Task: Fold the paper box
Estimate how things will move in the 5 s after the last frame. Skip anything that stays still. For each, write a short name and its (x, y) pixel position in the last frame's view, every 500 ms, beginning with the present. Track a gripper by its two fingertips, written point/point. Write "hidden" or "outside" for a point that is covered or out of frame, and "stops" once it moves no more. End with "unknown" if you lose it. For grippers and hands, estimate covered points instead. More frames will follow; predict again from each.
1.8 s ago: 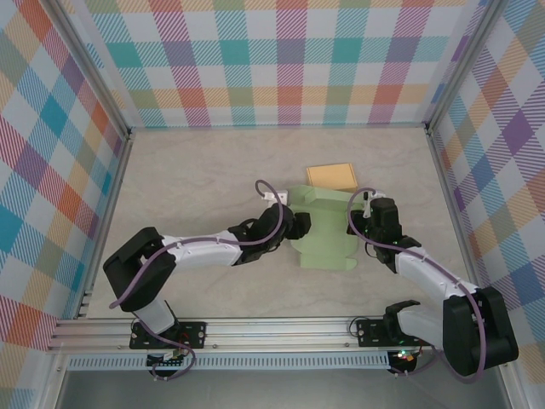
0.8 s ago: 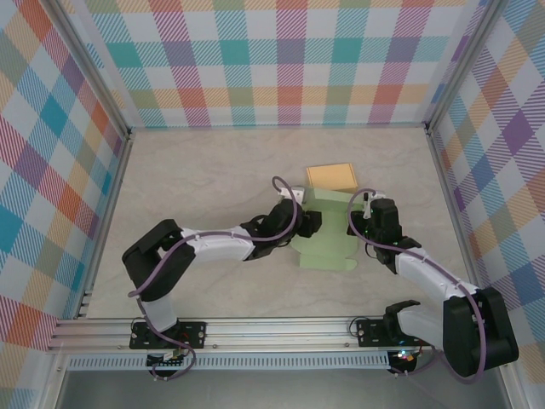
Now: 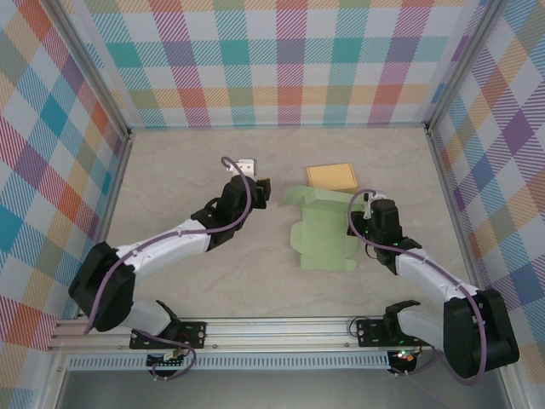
green paper box: (325, 226) (325, 227) (329, 231) (329, 231) (329, 231) (327, 230) (324, 227) (317, 223) (306, 220) (309, 223) (310, 226)
robot's left gripper: (250, 179)/(265, 180) (268, 183)/(282, 186) (277, 203)/(290, 207) (287, 210)/(299, 217) (298, 207)/(310, 218) (302, 203)/(315, 216) (304, 197)/(312, 203) (304, 186)/(307, 188) (290, 181)/(294, 182) (287, 186)/(299, 189) (277, 187)/(294, 193)
robot's right gripper: (353, 215)/(353, 215) (352, 215)/(353, 215) (352, 216)/(352, 216) (351, 217)/(352, 217) (351, 217)/(352, 217) (351, 217)/(352, 217) (350, 216)/(351, 216) (349, 213)/(350, 214) (336, 216)/(337, 216) stops

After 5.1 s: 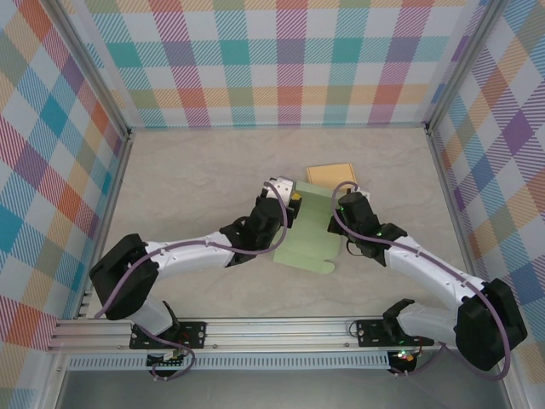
green paper box: (310, 227) (310, 234) (310, 250) (310, 251) (307, 237) (311, 234) (312, 233) (311, 234) (305, 234) stops
robot's left gripper: (277, 188)/(293, 194) (264, 183)/(294, 194) (235, 186)/(266, 187) (232, 192)/(262, 190) (229, 193)/(259, 191) (229, 194)/(259, 192) (229, 194)/(259, 192) (228, 194)/(258, 192) (227, 192)/(257, 189) (233, 197)/(259, 196) (253, 203)/(266, 204)
robot's right gripper: (339, 215)/(339, 215) (340, 218)/(341, 218) (339, 233)/(339, 233) (330, 234)/(332, 234) (326, 230)/(327, 229) (333, 233)/(336, 231) (333, 232)/(335, 232) (331, 233)/(333, 232) (319, 227)/(330, 222) (310, 217)/(331, 208) (337, 198)/(374, 198)

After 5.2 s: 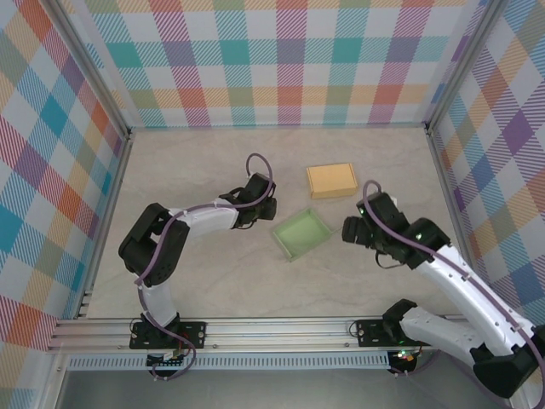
green paper box: (304, 233) (309, 237) (317, 242) (318, 235) (318, 233) (317, 232) (308, 226) (298, 221) (292, 217) stops
robot's left gripper: (258, 204)/(269, 205) (263, 220)/(270, 220) (275, 238)/(282, 239) (287, 246)/(293, 247) (269, 217)/(278, 218) (282, 213)/(294, 221) (285, 220)/(293, 226) (269, 220)/(272, 221) (261, 217)/(278, 219) (239, 190)/(264, 198) (247, 192)/(267, 204)
robot's right gripper: (351, 228)/(380, 233) (339, 262)/(345, 267) (334, 240)/(337, 243) (323, 207)/(326, 210) (359, 203)/(370, 210) (369, 230)/(394, 247) (363, 230)/(388, 248) (358, 229)/(383, 245) (347, 221)/(371, 231) (330, 219)/(351, 220) (315, 205)/(336, 201)

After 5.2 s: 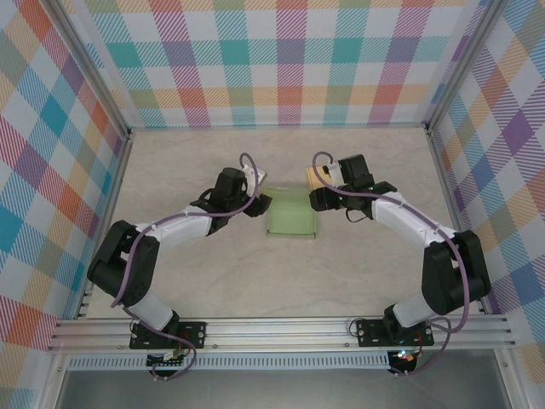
green paper box: (291, 212) (291, 209) (291, 205) (295, 204) (292, 200) (294, 198) (297, 196) (298, 194) (299, 192) (296, 193) (291, 195)
robot's left gripper: (249, 186)/(266, 196) (260, 187)/(268, 192) (267, 192)/(268, 193) (272, 195)/(272, 195) (265, 191)/(265, 191) stops
robot's right gripper: (314, 199)/(333, 195) (315, 198)/(328, 196) (315, 199)/(323, 198) (317, 199)/(320, 198) (310, 190)/(318, 190) (308, 192)/(313, 192) (313, 186)/(324, 186) (311, 180)/(325, 176) (309, 174)/(317, 171) (313, 178)/(315, 178) (310, 185)/(311, 185)

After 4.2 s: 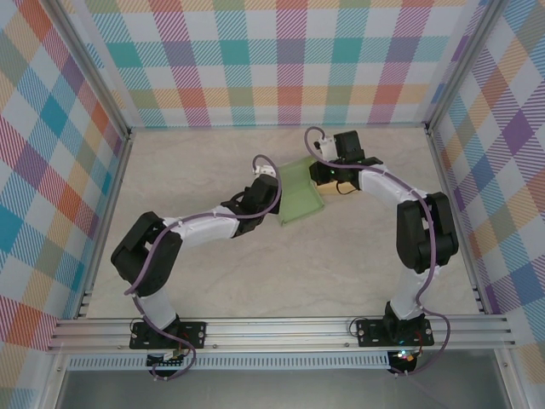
green paper box: (299, 192) (294, 194) (289, 196) (288, 200) (288, 204) (287, 208) (285, 209) stops
robot's left gripper: (269, 190)/(269, 190) (269, 189)/(270, 189) (269, 190)/(269, 190) (263, 203)/(263, 203) (262, 207)/(263, 207) (263, 209)/(264, 209) (245, 215)/(265, 215) (232, 207)/(255, 205) (233, 171)/(259, 171) (248, 179)/(267, 180) (248, 202)/(263, 203)
robot's right gripper: (311, 172)/(313, 171) (311, 181)/(313, 181) (310, 188)/(311, 188) (305, 204)/(307, 203) (302, 207)/(306, 207) (301, 205)/(304, 206) (308, 223)/(311, 223) (306, 217)/(316, 217) (311, 189)/(333, 188) (303, 189)/(324, 189) (303, 205)/(322, 205)

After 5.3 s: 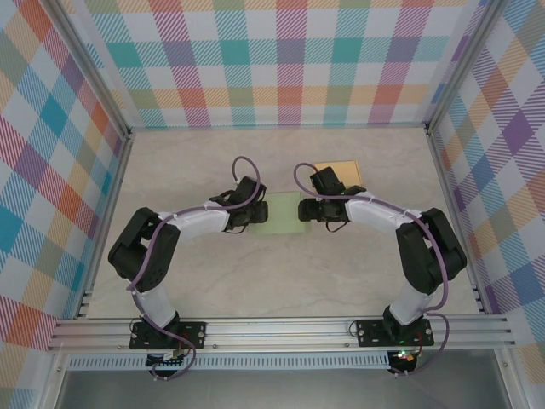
green paper box: (281, 213) (281, 213) (278, 213) (272, 212) (272, 205) (274, 203) (284, 202) (292, 207) (295, 213) (299, 219) (301, 223)
robot's left gripper: (247, 211)/(261, 211) (246, 207)/(260, 207) (248, 210)/(257, 210) (248, 207)/(250, 206) (246, 205)/(247, 205) (246, 205)/(249, 204) (241, 189)/(260, 196) (275, 210)/(286, 239) (268, 216)/(275, 239) (271, 220)/(275, 236) (274, 222)/(277, 236)
robot's right gripper: (304, 214)/(323, 213) (298, 209)/(325, 213) (294, 209)/(317, 218) (287, 209)/(306, 220) (282, 205)/(295, 213) (283, 200)/(288, 205) (299, 199)/(303, 206) (306, 207)/(310, 216) (306, 214)/(309, 223) (305, 216)/(309, 227) (312, 212)/(319, 231)

